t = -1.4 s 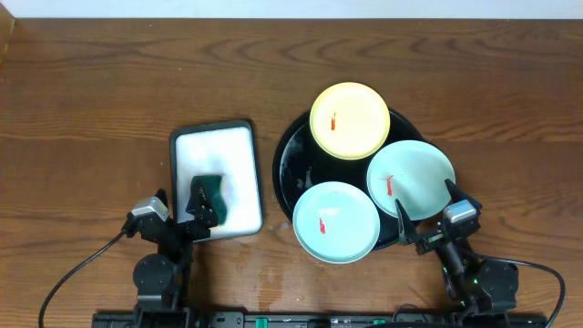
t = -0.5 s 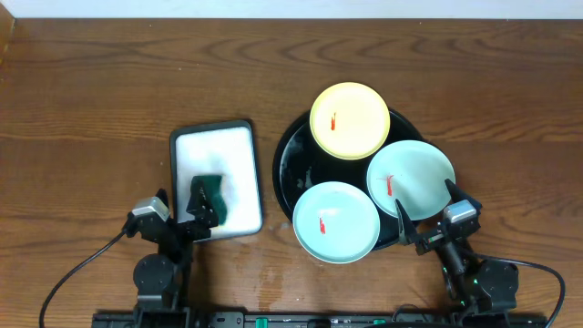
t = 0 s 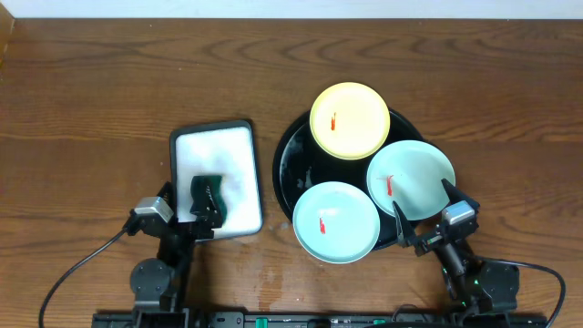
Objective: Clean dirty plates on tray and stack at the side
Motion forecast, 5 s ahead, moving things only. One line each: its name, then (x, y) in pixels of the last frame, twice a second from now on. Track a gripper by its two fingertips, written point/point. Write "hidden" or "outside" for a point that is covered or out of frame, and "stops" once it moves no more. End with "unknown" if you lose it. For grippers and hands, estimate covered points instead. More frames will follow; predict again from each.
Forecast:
green and yellow sponge: (209, 200) (209, 200) (209, 201) (209, 202) (211, 202) (208, 195) (215, 192) (260, 180) (304, 173) (334, 193) (302, 193)
mint green plate: (336, 222) (336, 222) (336, 222) (336, 222) (336, 222) (336, 222) (334, 219) (332, 205) (331, 193) (332, 194) (324, 191)
mint green plate: (411, 180) (411, 180) (411, 180) (411, 180) (411, 180) (411, 180) (412, 179) (416, 171) (420, 164) (419, 162) (422, 172)
robot's left gripper: (169, 183)/(205, 179) (148, 172)/(191, 162) (169, 193)/(210, 179) (195, 212)/(220, 203) (213, 211)/(216, 210) (203, 194)/(206, 193) (203, 196)/(206, 195) (223, 188)/(225, 187) (309, 184)/(312, 184) (331, 203)/(334, 202) (295, 197)/(298, 196)
robot's right gripper: (394, 203)/(439, 183) (407, 180)/(456, 158) (383, 141)/(422, 137) (368, 158)/(400, 156) (369, 172)/(400, 169) (376, 219)/(393, 219) (369, 207)/(369, 207) (371, 193)/(371, 193) (369, 193)/(369, 193) (371, 194)/(371, 194) (365, 197)/(365, 197)

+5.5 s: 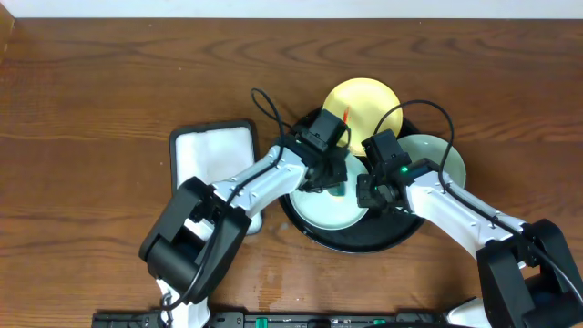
green and yellow sponge: (336, 178) (340, 190) (333, 196) (311, 195) (308, 189) (332, 181) (336, 192) (336, 193) (322, 190) (289, 190) (215, 182)
robot's left gripper: (335, 179)/(337, 179) (335, 196)/(338, 195) (344, 205)/(347, 204) (318, 199)/(320, 198) (301, 190)/(304, 189) (334, 181)/(336, 181) (334, 203)/(337, 203) (344, 197)/(347, 197) (314, 193)/(317, 192) (300, 184)/(303, 184) (210, 185)/(212, 184)

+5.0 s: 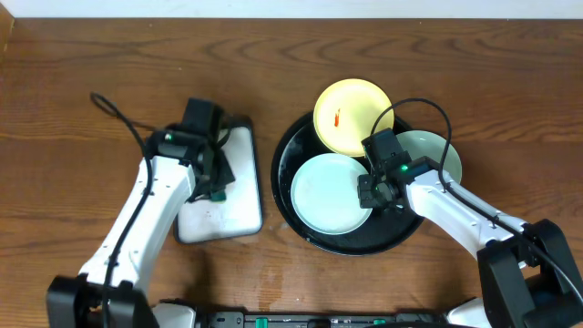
green and yellow sponge: (215, 182) (220, 193) stops
mint green plate: (332, 193) (330, 193) (329, 185) (331, 184) (325, 198) (322, 193) (260, 159) (220, 145) (216, 136) (216, 132) (216, 128)
robot's left gripper: (210, 185)/(212, 184) (201, 191)/(224, 180) (182, 196)/(219, 180) stops
robot's right gripper: (372, 194)/(372, 194) (370, 188)/(370, 188) (368, 170)/(368, 170) (369, 173)/(369, 173) (357, 198)/(368, 196) (360, 182)/(360, 182) (308, 120)/(308, 120) (253, 124)/(253, 124) (252, 112)/(252, 112) (252, 109)/(252, 109) (249, 105)/(249, 105)

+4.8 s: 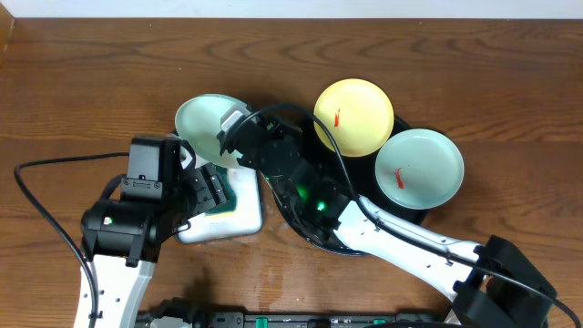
mint green plate: (217, 131) (216, 124) (216, 121) (228, 127) (301, 147) (452, 135) (504, 155) (513, 166) stops
mint green plate: (420, 169) (420, 169) (420, 169) (420, 169) (420, 169) (420, 169) (420, 169) (420, 169) (420, 169) (418, 170) (375, 187)
robot's right gripper: (250, 108)/(250, 108) (247, 101)/(247, 101) (246, 100)/(246, 100) (259, 112)/(259, 112) (339, 125)/(339, 125) (500, 148)/(500, 148) (558, 188)/(558, 188) (536, 146)/(549, 166) (447, 155)/(467, 162) (461, 175)/(461, 175) (412, 187)/(412, 187)

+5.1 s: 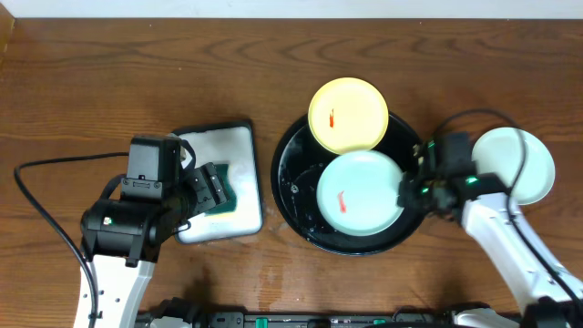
green and yellow sponge: (219, 190) (219, 190) (219, 190) (219, 193) (220, 195) (220, 194) (221, 194) (223, 195) (220, 200) (220, 199) (233, 188)
mint green plate: (361, 192) (343, 207) stops
robot's left gripper: (183, 197)/(220, 180) (183, 197)/(220, 180) (183, 193)/(220, 177) (198, 211)/(226, 201) (224, 209)/(226, 209) (203, 189)/(222, 183) (203, 187)/(223, 182) (209, 188)/(220, 185) (209, 201)/(230, 195) (220, 205)/(223, 204) (217, 187)/(220, 186)
robot's right gripper: (398, 196)/(398, 196) (378, 193)/(395, 192) (377, 187)/(392, 185) (376, 187)/(392, 186) (376, 187)/(391, 186) (376, 187)/(391, 186) (377, 187)/(391, 186) (377, 187)/(391, 186) (377, 187)/(391, 186) (377, 187)/(391, 187) (378, 198)/(391, 198)

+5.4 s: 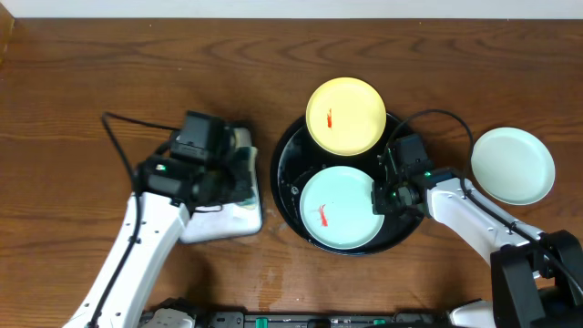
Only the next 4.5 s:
green and yellow sponge: (242, 179) (312, 195) (331, 207) (319, 201) (337, 204) (332, 205) (313, 192) (326, 184) (329, 186) (298, 182)
mint green plate: (342, 207) (340, 205) (339, 204) (336, 200) (338, 199) (338, 199) (338, 194) (342, 190) stops
yellow plate: (346, 117) (352, 115) (356, 115) (365, 115) (368, 114) (370, 114) (380, 114) (387, 112) (379, 110) (378, 110)
round black tray: (349, 181) (351, 179) (352, 179) (356, 177) (356, 175) (357, 175) (363, 172) (368, 169) stops
robot's left gripper: (247, 186)/(250, 185) (321, 199)/(324, 199) (334, 213)/(337, 212) (298, 202)/(301, 202) (346, 203)/(348, 203) (326, 215)/(329, 215) (304, 186)/(306, 185) (324, 179)/(326, 178) (326, 193)/(329, 193) (293, 187)/(296, 187)

